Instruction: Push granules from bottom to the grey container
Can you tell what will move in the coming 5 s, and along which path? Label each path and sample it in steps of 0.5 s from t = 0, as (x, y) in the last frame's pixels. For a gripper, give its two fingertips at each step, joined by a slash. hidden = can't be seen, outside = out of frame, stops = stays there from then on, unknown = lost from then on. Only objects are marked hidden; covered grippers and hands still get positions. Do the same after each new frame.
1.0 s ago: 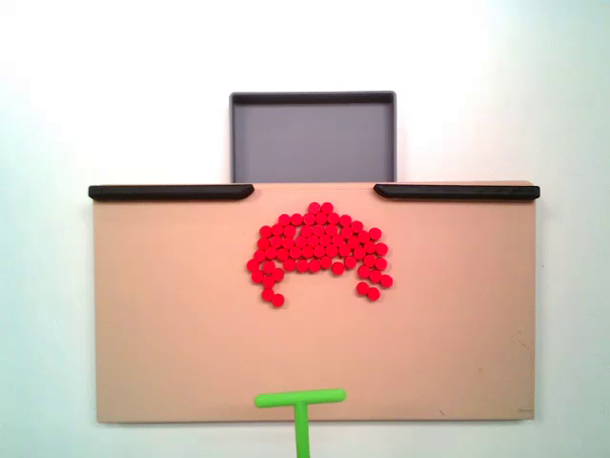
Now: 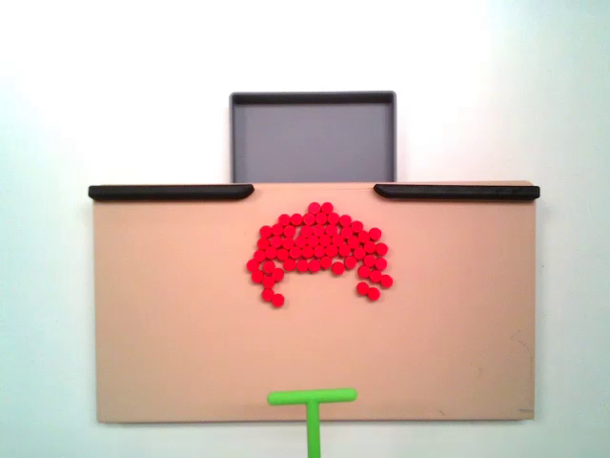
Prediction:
green T-shaped pusher with brown handle: (313, 423) (312, 423) (310, 423) (312, 423) (303, 425) (289, 413) (279, 390) (279, 367) (283, 350) (286, 333) (287, 322)
black robot gripper: outside outside outside outside outside outside (259, 424)/(298, 425) (260, 396)/(297, 397) (263, 378)/(300, 380) (266, 360)/(303, 362) (267, 349)/(305, 351)

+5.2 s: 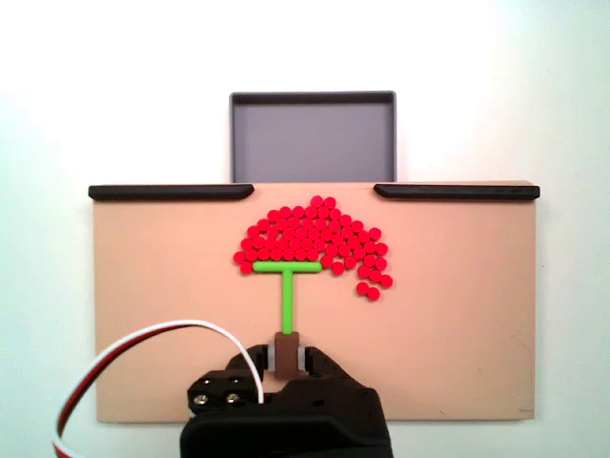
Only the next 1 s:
green T-shaped pusher with brown handle: (287, 320) (301, 372) (312, 413)

